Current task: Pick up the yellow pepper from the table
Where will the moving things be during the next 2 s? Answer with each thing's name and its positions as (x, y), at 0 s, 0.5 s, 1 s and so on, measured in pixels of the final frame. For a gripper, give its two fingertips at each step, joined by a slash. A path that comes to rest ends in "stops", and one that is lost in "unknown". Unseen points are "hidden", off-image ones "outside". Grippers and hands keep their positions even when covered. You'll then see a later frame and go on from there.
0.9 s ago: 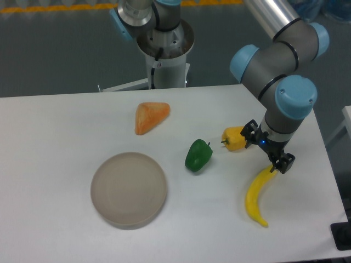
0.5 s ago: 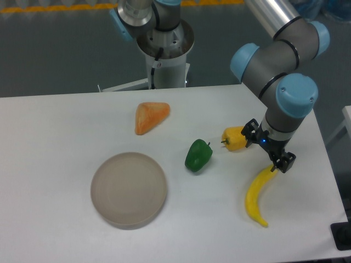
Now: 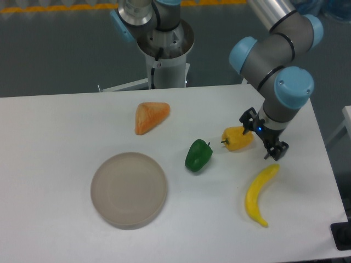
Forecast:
yellow bell pepper: (237, 139) (237, 139) (233, 140) (245, 140) (262, 141)
gripper: (267, 156)/(246, 134) (251, 144)/(235, 121) (241, 143)/(233, 132) (250, 140)/(246, 134) (273, 146)/(267, 141)

